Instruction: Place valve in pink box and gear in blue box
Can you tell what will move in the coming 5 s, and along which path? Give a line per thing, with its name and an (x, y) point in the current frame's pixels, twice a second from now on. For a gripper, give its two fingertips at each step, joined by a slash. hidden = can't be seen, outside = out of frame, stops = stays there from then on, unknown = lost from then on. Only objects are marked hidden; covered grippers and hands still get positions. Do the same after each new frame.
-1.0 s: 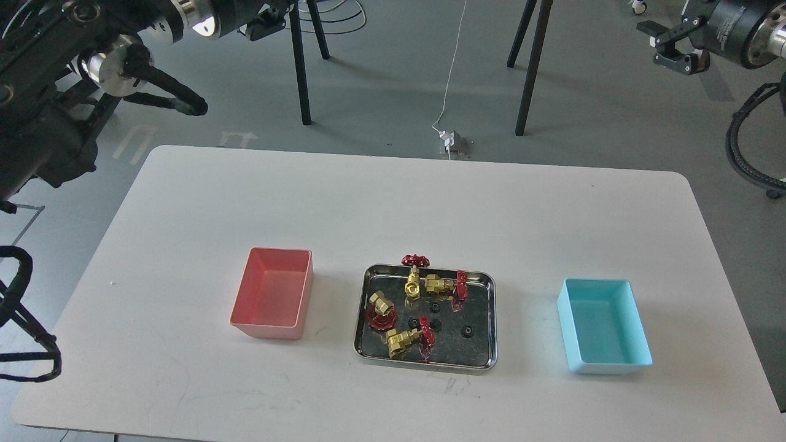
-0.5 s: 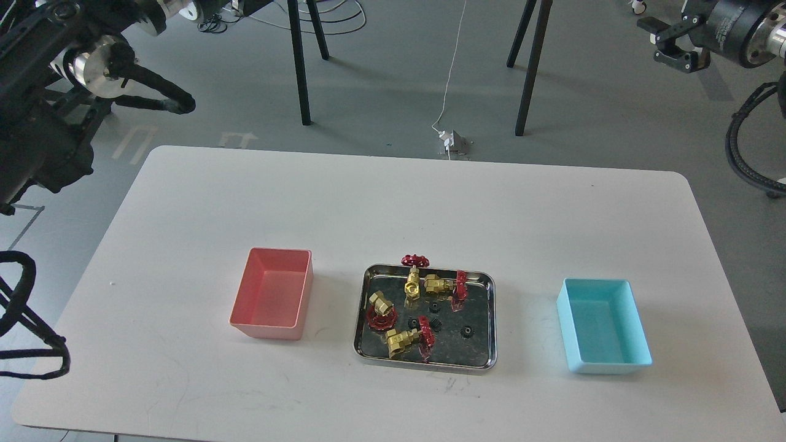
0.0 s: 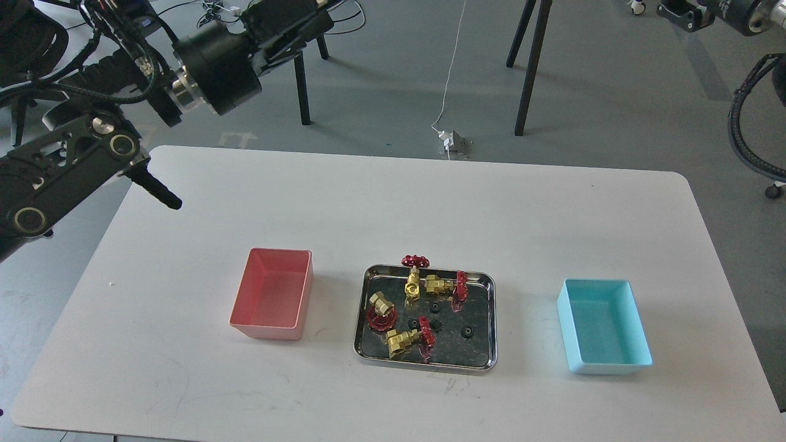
brass valve with red handwheel: (381, 312) (381, 312) (381, 312) (381, 312) (382, 311) (380, 289) (302, 258) (267, 273) (267, 314) stops
robot's left gripper: outside/(325, 23) (380, 222)/(345, 180) (394, 285)/(357, 256) (402, 305)/(365, 280) (401, 311)/(376, 295) (394, 306)/(387, 302) (316, 245)/(308, 241) (285, 276)/(251, 259) (268, 228)/(224, 214) outside outside
robot's right gripper: outside outside outside outside outside outside outside outside outside (442, 183)/(481, 179) (458, 335)/(484, 298)

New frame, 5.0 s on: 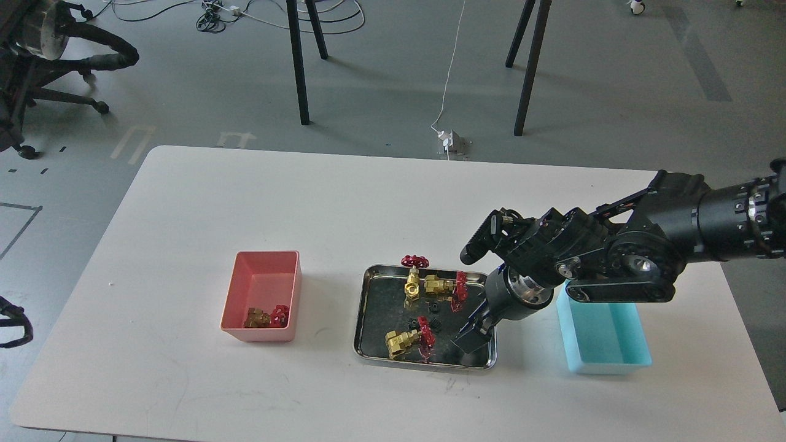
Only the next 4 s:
robot's right gripper: (458, 336)/(483, 299) (452, 351)/(470, 319) (452, 350)/(467, 321) (462, 343)/(469, 327) (463, 330)/(465, 327) (543, 289)/(546, 287) (597, 330)/(629, 314) (563, 182)/(599, 193) outside

